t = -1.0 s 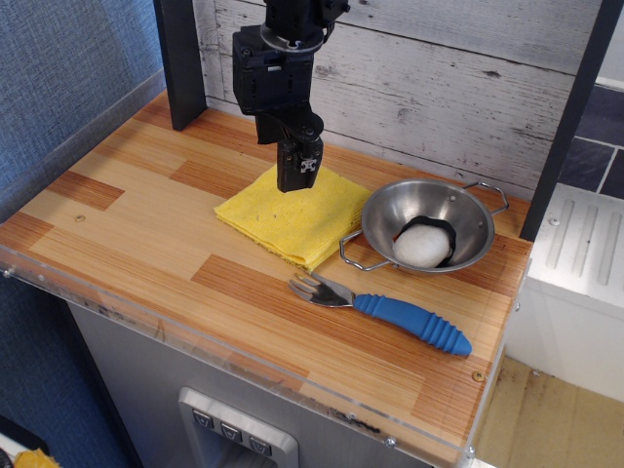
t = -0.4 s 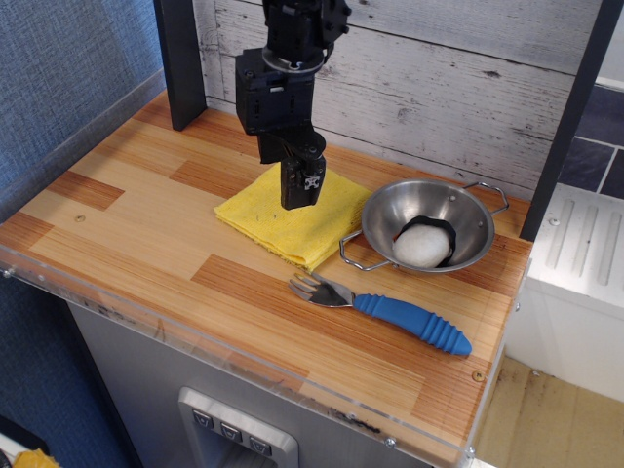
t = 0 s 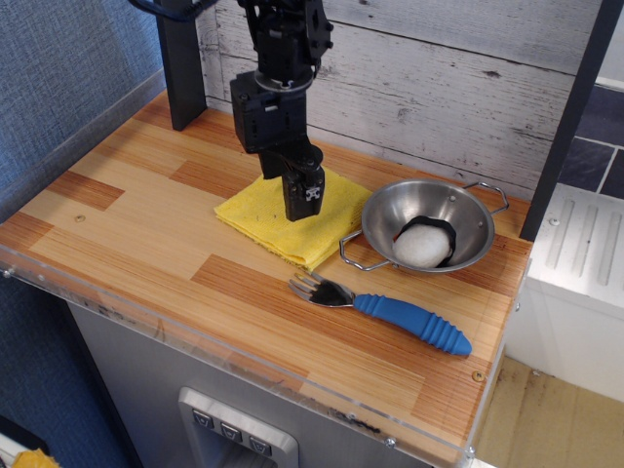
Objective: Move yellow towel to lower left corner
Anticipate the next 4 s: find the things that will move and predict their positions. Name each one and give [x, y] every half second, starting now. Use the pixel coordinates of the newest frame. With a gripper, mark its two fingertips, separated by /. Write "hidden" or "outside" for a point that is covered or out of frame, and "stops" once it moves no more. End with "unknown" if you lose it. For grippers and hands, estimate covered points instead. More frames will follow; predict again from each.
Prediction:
yellow towel: [294, 212] [290, 214] [286, 216] [242, 220] [172, 225] [118, 228] [78, 224] [93, 221] [96, 220]
black robot gripper: [302, 218]/[273, 178] [298, 227]/[270, 187] [293, 235]/[266, 195] [248, 241]/[220, 202] [176, 245]/[145, 207] [125, 249]/[90, 213] [85, 243]/[46, 210] [105, 212]/[65, 177] [102, 170]/[58, 130]

